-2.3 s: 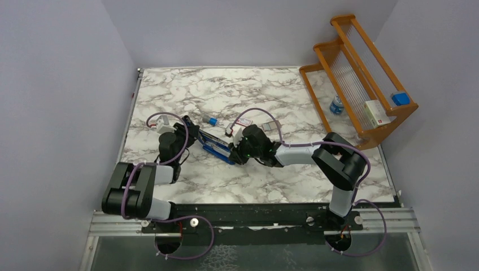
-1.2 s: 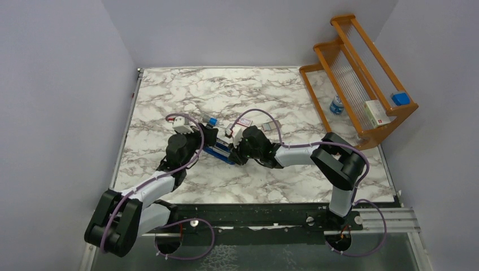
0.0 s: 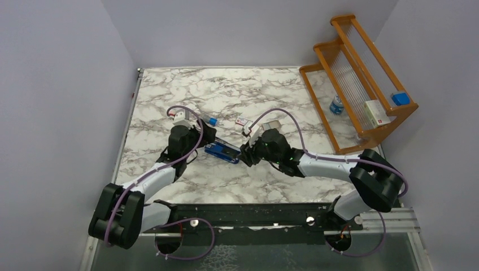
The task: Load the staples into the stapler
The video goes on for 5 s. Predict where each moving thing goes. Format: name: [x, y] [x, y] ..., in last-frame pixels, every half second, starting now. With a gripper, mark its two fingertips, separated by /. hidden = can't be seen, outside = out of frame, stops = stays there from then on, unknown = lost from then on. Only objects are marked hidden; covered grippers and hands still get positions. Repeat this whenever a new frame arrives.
robot's left gripper: [200, 133]/[215, 129] [194, 132]/[207, 123] [194, 133]/[206, 124] [197, 135]/[207, 125] [203, 130]/[209, 118] [203, 127]/[206, 117] [199, 123]/[201, 118] [200, 118]/[203, 116] [206, 119]/[214, 117] [208, 123]/[220, 121] [210, 124]/[224, 123]
robot's right gripper: [238, 155]/[244, 148] [243, 154]/[249, 147] [242, 153]/[245, 150] [235, 147]/[237, 145] [232, 145]/[233, 142] [233, 144]/[234, 142] [233, 144]/[234, 142] [233, 144]/[234, 142] [232, 144]/[234, 142] [231, 144]/[233, 142] [229, 147]/[233, 141]

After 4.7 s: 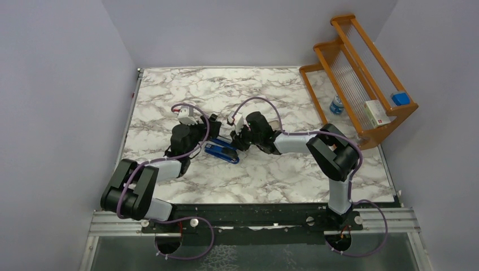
blue and black stapler: [222, 153] [222, 153] [222, 153] [222, 153] [222, 152] [222, 150] [227, 149] [228, 150] [231, 153] [247, 157] [254, 158]
robot's left gripper: [208, 123]/[221, 122] [210, 122]/[224, 122] [204, 127]/[218, 124] [201, 132]/[215, 128] [211, 138]/[220, 136] [211, 145]/[222, 144] [217, 152]/[230, 152] [218, 151]/[231, 153] [225, 156]/[232, 157] [242, 160]/[246, 162] [253, 162]/[257, 164]
robot's right gripper: [231, 145]/[232, 143] [230, 148]/[234, 142] [235, 146]/[242, 137] [237, 156]/[241, 147] [235, 159]/[241, 151] [236, 148]/[243, 141] [241, 140]/[249, 134] [249, 146]/[257, 143] [254, 148]/[262, 152] [255, 145]/[266, 154] [256, 147]/[265, 160]

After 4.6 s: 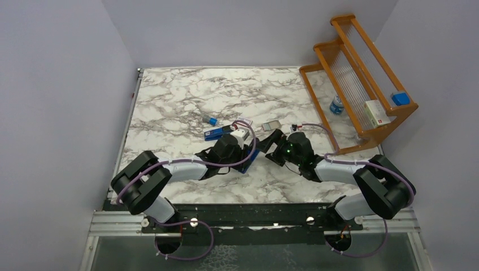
blue and black stapler: [251, 158] [254, 158] [258, 159] [258, 159] [258, 157] [263, 152] [269, 145] stops
blue and black stapler: [221, 133] [221, 133] [221, 133] [221, 133] [221, 133] [221, 133] [221, 133] [222, 134] [222, 134] [221, 135] [222, 143]
robot's left gripper: [246, 161]/[251, 163] [254, 162]/[258, 164] [256, 161]/[260, 162] [255, 161]/[258, 163] [253, 158]/[257, 161] [257, 151]/[260, 155] [264, 139]/[270, 152] [234, 105]/[245, 119] [223, 118]/[231, 132] [224, 127]/[228, 134] [223, 135]/[227, 138]
robot's right gripper: [255, 144]/[266, 154] [256, 146]/[264, 160] [255, 146]/[260, 156] [257, 149]/[261, 154] [271, 152]/[282, 161] [287, 142]/[298, 151] [291, 141]/[304, 148] [284, 145]/[298, 149] [275, 150]/[289, 150] stops

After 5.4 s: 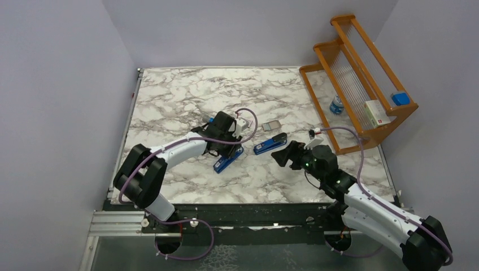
blue and black stapler: [228, 159] [227, 161] [228, 161] [233, 163] [237, 165] [239, 167] [239, 166] [234, 158] [236, 153] [235, 148] [235, 148]
robot's left gripper: [230, 152]/[234, 155] [223, 154]/[235, 161] [226, 164]/[230, 166] [230, 167]/[234, 168] [236, 168]/[240, 169] [237, 169]/[240, 170] [236, 169]/[240, 170] [232, 160]/[236, 162] [232, 152]/[235, 156] [223, 128]/[234, 140] [189, 118]/[212, 122]
robot's right gripper: [273, 153]/[287, 154] [272, 153]/[285, 155] [270, 152]/[283, 155] [252, 148]/[264, 153] [238, 155]/[252, 162] [233, 151]/[245, 160] [238, 154]/[243, 158] [243, 153]/[255, 159] [258, 155]/[271, 156] [270, 150]/[285, 149] [285, 129]/[306, 125]

